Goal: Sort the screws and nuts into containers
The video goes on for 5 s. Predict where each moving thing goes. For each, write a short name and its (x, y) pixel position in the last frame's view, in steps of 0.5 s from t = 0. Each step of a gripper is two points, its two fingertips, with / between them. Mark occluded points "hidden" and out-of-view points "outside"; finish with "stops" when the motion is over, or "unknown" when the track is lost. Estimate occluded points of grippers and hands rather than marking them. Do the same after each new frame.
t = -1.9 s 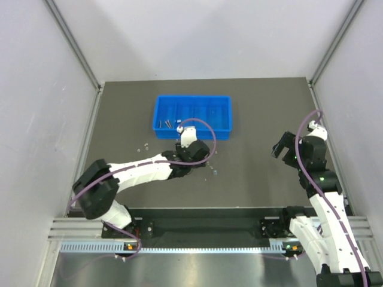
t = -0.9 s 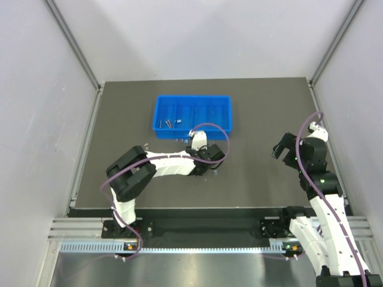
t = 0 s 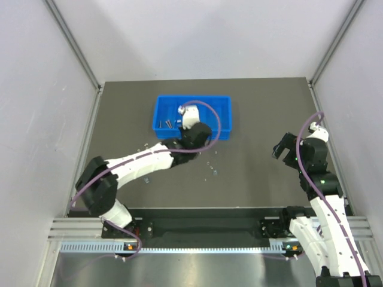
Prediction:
square metal nut: (215, 172) (215, 172) hidden hidden hidden hidden hidden hidden hidden hidden (184, 112)
robot's left gripper: (192, 135)/(195, 135) (180, 119)/(184, 119) (185, 127)/(199, 126) (201, 171)/(215, 173) (206, 173)/(220, 174) (207, 173)/(218, 173) (212, 172)/(214, 173) (208, 158)/(211, 159) (174, 116)/(176, 115) (177, 114)/(182, 113) (157, 146)/(169, 142)

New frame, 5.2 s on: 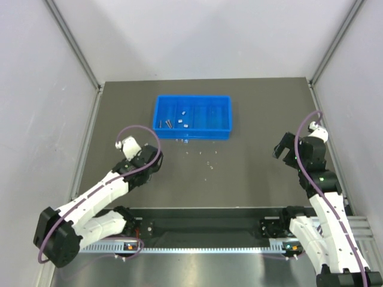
robot's left gripper: (140, 171)/(151, 164) (138, 183)/(148, 176) (142, 183)/(149, 178) (145, 182)/(148, 179) (153, 167)/(155, 166) (147, 174)/(159, 167) (147, 183)/(157, 176) (147, 183)/(154, 178) (150, 180)/(153, 178) (161, 147)/(164, 145) (178, 112)/(181, 111)

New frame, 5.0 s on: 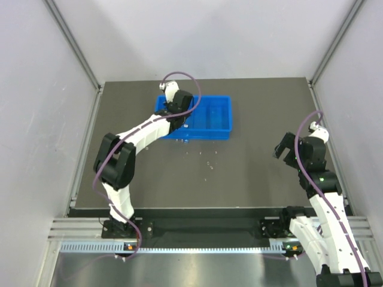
robot's left gripper: (178, 113)/(181, 112) (173, 114)/(185, 111) (153, 141)/(165, 137) (178, 150)/(187, 149) (182, 145)/(191, 145) (181, 143)/(189, 143) (183, 140)/(189, 140) (185, 141)/(190, 141) (186, 143)/(190, 143) (181, 143)/(185, 142) (177, 119)/(181, 119)

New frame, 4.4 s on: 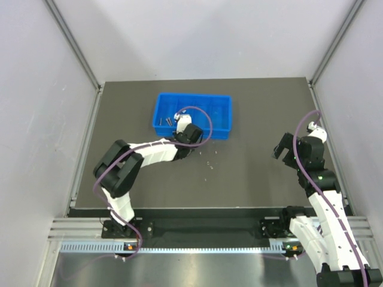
robot's left gripper: (182, 146)/(185, 146) (176, 127)/(180, 126) (183, 118)/(187, 117) (174, 115)/(187, 115) (162, 135)/(174, 133) (178, 151)/(190, 149) (182, 152)/(191, 149) (182, 154)/(188, 152) (184, 153)/(185, 152) (190, 147)/(191, 147) (218, 107)/(219, 108)

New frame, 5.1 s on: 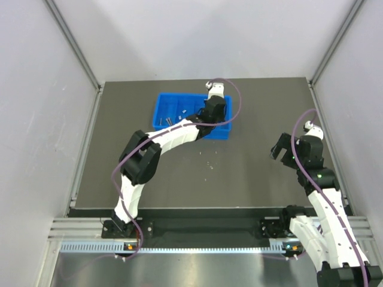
robot's left gripper: (218, 111)/(219, 111) (214, 112)/(224, 114) (200, 137)/(210, 136) (203, 159)/(212, 158) (205, 168)/(214, 165) (206, 169)/(211, 167) (209, 168)/(209, 168) (219, 129)/(220, 129) (215, 115)/(215, 115) (215, 116)/(221, 117) (210, 140)/(228, 139)

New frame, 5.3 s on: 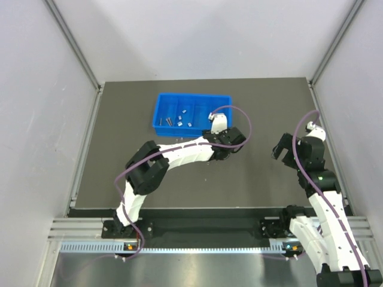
robot's left gripper: (208, 145)/(223, 144) (209, 152)/(219, 150) (212, 153)/(218, 152) (215, 152)/(215, 152) (214, 151)/(215, 151) (211, 115)/(212, 115) (215, 117)/(216, 117) (202, 115)/(220, 116) (189, 135)/(206, 136) (193, 147)/(205, 147) (195, 154)/(204, 154)

